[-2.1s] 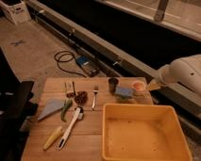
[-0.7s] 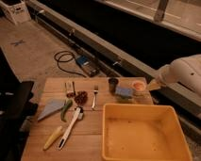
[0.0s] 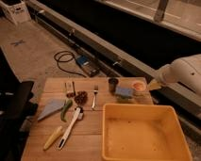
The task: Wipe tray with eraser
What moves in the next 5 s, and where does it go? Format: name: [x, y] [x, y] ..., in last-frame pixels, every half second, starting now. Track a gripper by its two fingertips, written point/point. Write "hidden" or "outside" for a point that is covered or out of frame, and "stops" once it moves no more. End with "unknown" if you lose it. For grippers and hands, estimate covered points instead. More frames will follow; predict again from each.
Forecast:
robot's right gripper: [148, 88]/[157, 73] [142, 81]/[149, 64] [119, 76]/[124, 59] [113, 76]/[117, 59] [113, 76]/[117, 59] [100, 80]/[104, 64] [84, 83]/[90, 70] [82, 84]/[88, 72] [80, 85]/[87, 73] [71, 88]/[77, 77] [69, 91]/[75, 80]

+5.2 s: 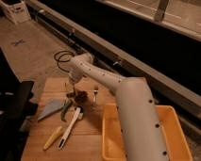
whiteboard eraser: [70, 90] [70, 90] [70, 90] [70, 90] [70, 90] [68, 88] [67, 87] [70, 85] [77, 81] [86, 77] [103, 80]
robot's right gripper: [68, 92]/[75, 81] [66, 92]/[76, 82] [66, 91]/[75, 81] [65, 90]/[75, 81] [66, 92]/[76, 83] [65, 93]/[75, 85] [68, 91]/[72, 88] [73, 87]/[74, 87] [78, 82]/[79, 81] [90, 81]/[91, 80] [108, 83]/[108, 82]

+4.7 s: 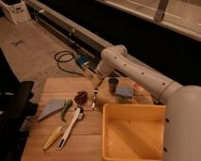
whiteboard eraser: [92, 77] [110, 82] [119, 87] [119, 87] [124, 91] [133, 103] [134, 116] [133, 120] [132, 122] [131, 128] [132, 132]
robot's right gripper: [97, 81]/[97, 80] [114, 86]/[115, 85] [123, 92]/[124, 91] [123, 92]/[124, 91] [129, 96]/[130, 95] [138, 110]/[139, 110] [139, 121]/[139, 120] [138, 125]/[139, 124] [138, 126]/[138, 125] [136, 132]/[136, 131] [137, 136]/[137, 135]

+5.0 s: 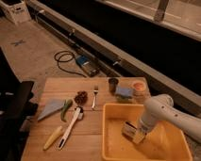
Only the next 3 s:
whiteboard eraser: [132, 132] [133, 129] [135, 128] [137, 133] [136, 134] [133, 133] [131, 132]
robot's right gripper: [137, 136]/[137, 135] [143, 134]/[143, 133] [138, 132]/[138, 131] [139, 140]/[139, 139] [147, 136]/[147, 135] [140, 131]/[141, 130] [138, 142]/[138, 141]

